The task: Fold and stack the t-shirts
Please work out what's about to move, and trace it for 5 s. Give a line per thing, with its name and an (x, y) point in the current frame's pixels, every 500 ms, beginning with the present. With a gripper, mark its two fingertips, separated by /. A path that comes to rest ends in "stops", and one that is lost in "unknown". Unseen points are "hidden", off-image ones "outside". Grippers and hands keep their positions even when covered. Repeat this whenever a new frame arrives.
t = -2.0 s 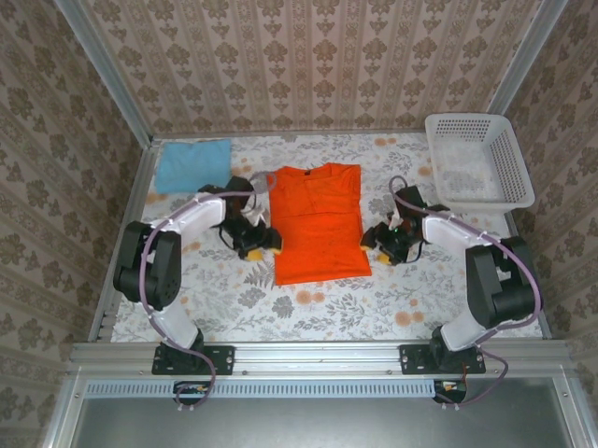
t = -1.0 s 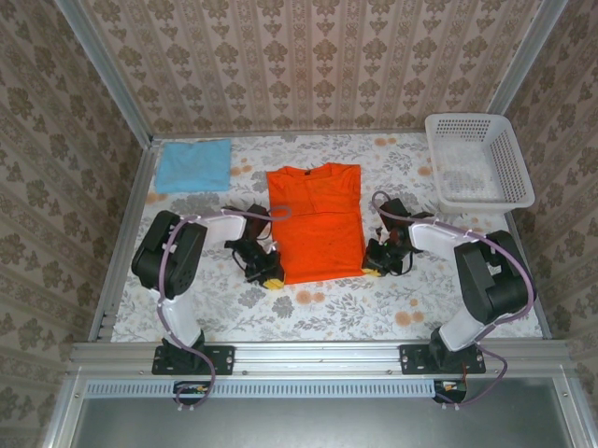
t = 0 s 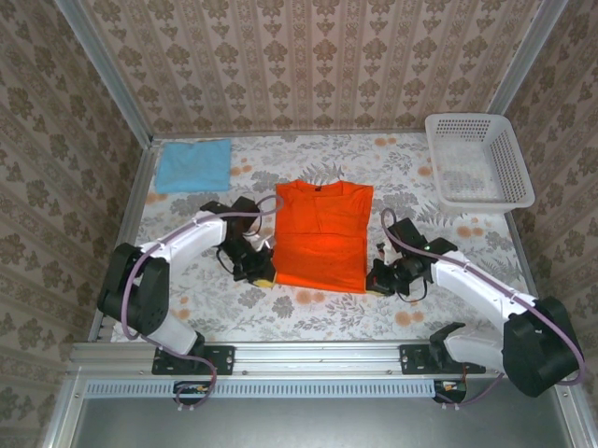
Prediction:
orange t-shirt: (321, 236) (321, 220) (322, 208) (322, 208) (320, 213) (314, 226) stops
robot's left gripper: (272, 285)/(272, 285) (284, 218)/(284, 218) (285, 182)/(289, 179) (279, 172)/(288, 165) (294, 228)/(303, 225) (281, 248)/(295, 244) (266, 190)/(283, 184) (273, 202)/(276, 201) (268, 200)/(268, 200) (255, 195)/(269, 192) (292, 208)/(300, 206)
robot's right gripper: (367, 290)/(367, 290) (362, 222)/(363, 222) (357, 175)/(362, 181) (360, 190)/(366, 196) (351, 234)/(355, 237) (352, 246)/(360, 253) (343, 187)/(355, 195) (348, 193)/(350, 194) (355, 199)/(356, 199) (358, 193)/(368, 198) (334, 209)/(335, 209)

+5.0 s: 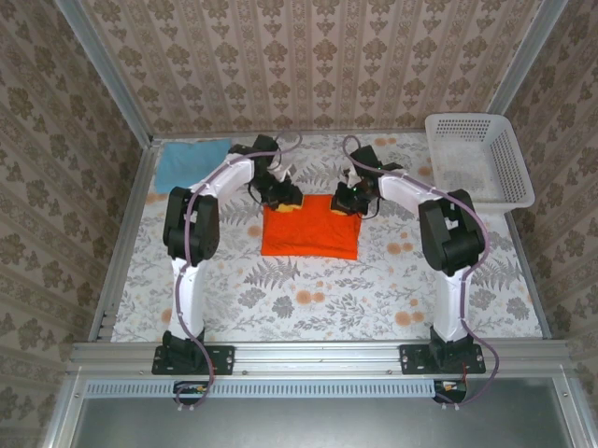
orange t-shirt: (311, 225) (309, 225) (309, 225) (309, 225) (311, 224) (317, 212) (288, 194) (263, 170) (238, 161) (224, 161) (211, 162)
robot's left gripper: (292, 210)/(300, 207) (271, 222)/(286, 216) (255, 208)/(280, 202) (260, 212)/(278, 210) (274, 209)/(282, 210) (286, 191)/(287, 191) (259, 170)/(259, 170) (242, 139)/(242, 139) (217, 131)/(217, 131) (191, 129)/(191, 129) (150, 126)/(172, 134)
robot's right gripper: (333, 209)/(335, 210) (334, 215)/(343, 220) (347, 192)/(362, 204) (362, 202)/(377, 215) (365, 205)/(382, 217) (372, 208)/(389, 221) (375, 206)/(392, 219) (374, 205)/(390, 217) (370, 204)/(386, 215) (361, 200)/(378, 212) (360, 200)/(377, 211)

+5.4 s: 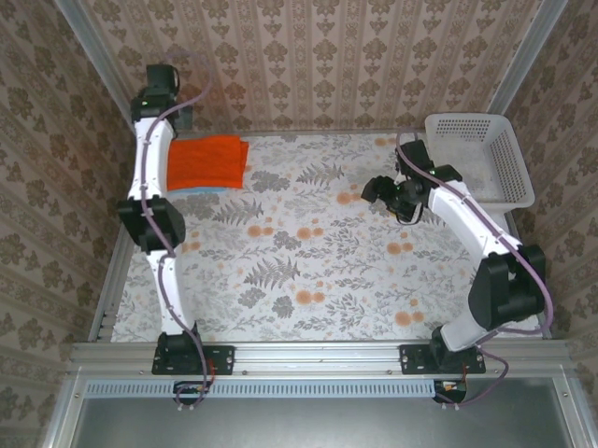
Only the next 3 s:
robot's left gripper: (143, 115)/(178, 119) (175, 184)/(207, 173) (163, 233)/(196, 224) (175, 213)/(208, 210) (180, 220)/(212, 218) (181, 211)/(213, 210) (180, 211)/(213, 210)
robot's right gripper: (367, 199)/(390, 212) (419, 208)/(452, 224) (410, 227)/(445, 228) (400, 213)/(433, 211) (394, 217)/(426, 214) (399, 203)/(431, 203) (399, 203)/(431, 203)

